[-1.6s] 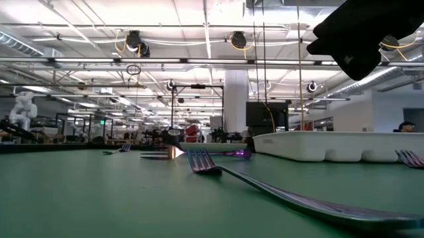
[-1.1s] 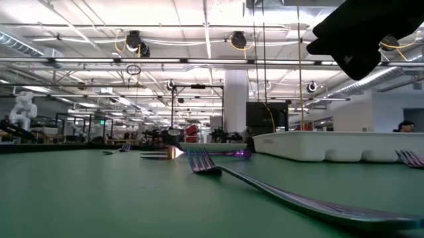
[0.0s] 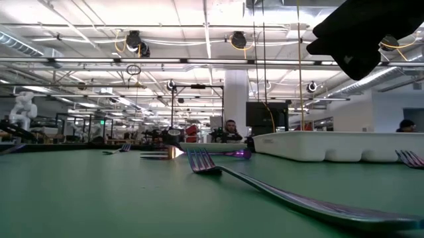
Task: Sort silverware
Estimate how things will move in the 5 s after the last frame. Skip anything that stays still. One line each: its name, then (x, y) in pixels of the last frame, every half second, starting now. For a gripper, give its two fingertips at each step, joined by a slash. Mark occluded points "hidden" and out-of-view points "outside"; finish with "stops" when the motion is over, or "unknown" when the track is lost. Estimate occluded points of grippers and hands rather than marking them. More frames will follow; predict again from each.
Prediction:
iridescent knife: hidden hidden (92, 37) (152, 5) hidden (211, 4) (212, 7) (212, 11) (225, 16) (265, 43) (323, 101)
robot's left gripper: outside outside (118, 32)/(122, 25) outside outside outside outside outside (179, 0)/outside (152, 72)/(159, 62) (172, 68)/(177, 56)
robot's right gripper: (314, 35)/(309, 48) (313, 35)/(308, 49) outside/(276, 7) outside outside outside outside outside (210, 1)/(210, 2) (253, 35)/(253, 35) (311, 103)/(312, 103)

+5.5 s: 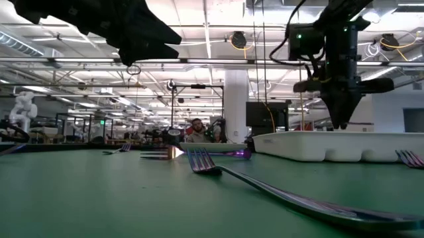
robot's left gripper: (178, 54)/(181, 41) (178, 50)/(178, 35) (180, 45)/(180, 30) (179, 45)/(179, 29) (171, 27)/(168, 4) (158, 65)/(161, 48) (158, 65)/(160, 50) (159, 65)/(162, 51) (158, 69)/(161, 56) stops
robot's right gripper: (339, 128)/(340, 128) (347, 140)/(348, 140) (344, 141)/(357, 138) (336, 123)/(351, 123) (273, 75)/(281, 85) (259, 62)/(262, 75) (254, 80)/(256, 88) (242, 111)/(247, 116) outside outside outside

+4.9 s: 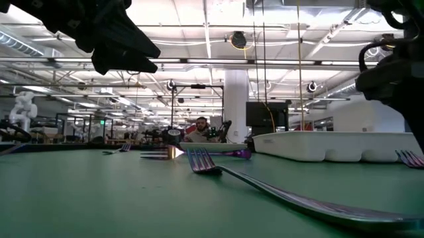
iridescent fork: (414, 160) (412, 160) (396, 138) hidden hidden hidden hidden hidden hidden hidden hidden
robot's right gripper: outside outside outside (334, 84)/(334, 84) (304, 107)/(304, 107) (309, 139)/(309, 139) (307, 143)/(308, 143) (304, 143)/(308, 143) (294, 136)/(298, 137) (230, 84)/(232, 87) (212, 14)/(212, 20)

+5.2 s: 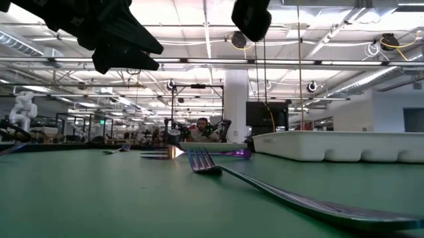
iridescent fork: (288, 196) (288, 196) (288, 196) (288, 196) (288, 196) (287, 192) (286, 182) (283, 112) (290, 67) (308, 98) hidden
robot's right gripper: outside outside (193, 104)/(199, 110) (216, 125)/(222, 128) (219, 151)/(225, 152) (218, 183)/(234, 184) (253, 209)/(255, 209) (267, 104)/(267, 104) (280, 56)/(280, 56) (302, 99)/(302, 99) (302, 133)/(302, 133)

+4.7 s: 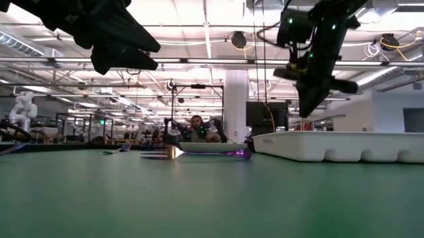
robot's left gripper: (158, 66)/(159, 49) (158, 66)/(159, 49) (158, 66)/(159, 49) (157, 66)/(159, 49) (157, 67)/(159, 50) (115, 100)/(110, 76) outside outside outside outside outside
robot's right gripper: (302, 116)/(302, 116) (304, 142)/(304, 142) (304, 147)/(307, 147) (287, 123)/(294, 124) (219, 69)/(224, 73) (201, 79)/(205, 84) (194, 88)/(197, 92) (195, 88)/(197, 91) (195, 88)/(197, 91) (196, 89)/(198, 92) (198, 90)/(200, 93)

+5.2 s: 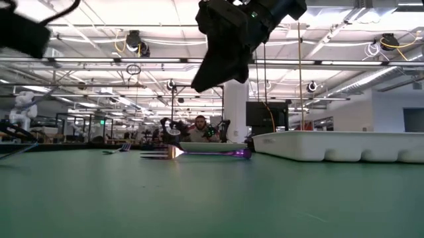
iridescent fork: (30, 103) (104, 56) (144, 40) (157, 41) (166, 43) (204, 53) (247, 64) (287, 77) (303, 105) (313, 128) hidden
robot's left gripper: outside (125, 46)/(126, 45) (150, 33)/(151, 32) (160, 26)/(161, 25) (159, 32)/(161, 28) (153, 31)/(160, 18) (121, 24)/(125, 10) (105, 11)/outside (118, 18)/(124, 8) (119, 13)/(124, 5) (119, 13)/(125, 4)
robot's right gripper: (194, 85)/(197, 90) (160, 46)/(166, 53) (148, 18)/(157, 31) (145, 42)/(158, 54) (151, 50)/(151, 51) (164, 39)/(164, 39) (200, 66)/(200, 66) (278, 78)/(278, 78) (297, 102)/(297, 102) (311, 126)/(311, 126) (312, 135)/(312, 135)

